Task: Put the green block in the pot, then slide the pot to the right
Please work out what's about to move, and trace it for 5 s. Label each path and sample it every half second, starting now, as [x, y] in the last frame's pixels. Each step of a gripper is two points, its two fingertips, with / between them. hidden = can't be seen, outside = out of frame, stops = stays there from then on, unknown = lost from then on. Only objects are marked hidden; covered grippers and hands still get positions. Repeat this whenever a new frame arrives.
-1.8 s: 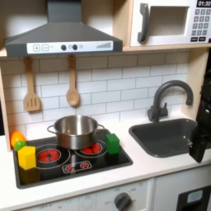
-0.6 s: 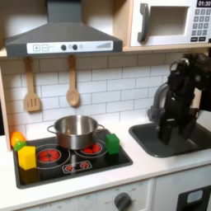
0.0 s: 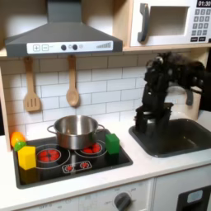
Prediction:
green block: [112, 144] [112, 144] [112, 144] [112, 144] [112, 144] [112, 144] [112, 144] [113, 144] [115, 145] [117, 146] [117, 136]
gripper: [141, 133]/[157, 129] [124, 130]/[139, 126] [111, 128]/[127, 125] [105, 131]/[120, 128] [103, 135]/[118, 132] [103, 143]/[118, 140] [102, 150]/[117, 147] [102, 150]/[117, 147] [105, 149]/[114, 147] [108, 150]/[116, 149] [111, 138]/[120, 137]

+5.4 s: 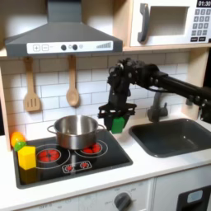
green block: [117, 125] [105, 116] [94, 113] [85, 112] [80, 115] [74, 123] [69, 131] [70, 131] [76, 131] [85, 131] [92, 131]
steel pot: [76, 132] [76, 132] [76, 132] [76, 132] [76, 132] [76, 132] [76, 132] [77, 132] [84, 132] [92, 132] [99, 133]
gripper: [108, 127]/[116, 126] [95, 117]/[104, 116] [82, 113]/[90, 111] [76, 114]/[85, 113] [70, 117]/[78, 116] [68, 118]/[79, 117] [66, 121]/[81, 119] [71, 125]/[87, 123] [81, 132]/[96, 130] [89, 131]/[104, 129] [96, 130]/[112, 129]

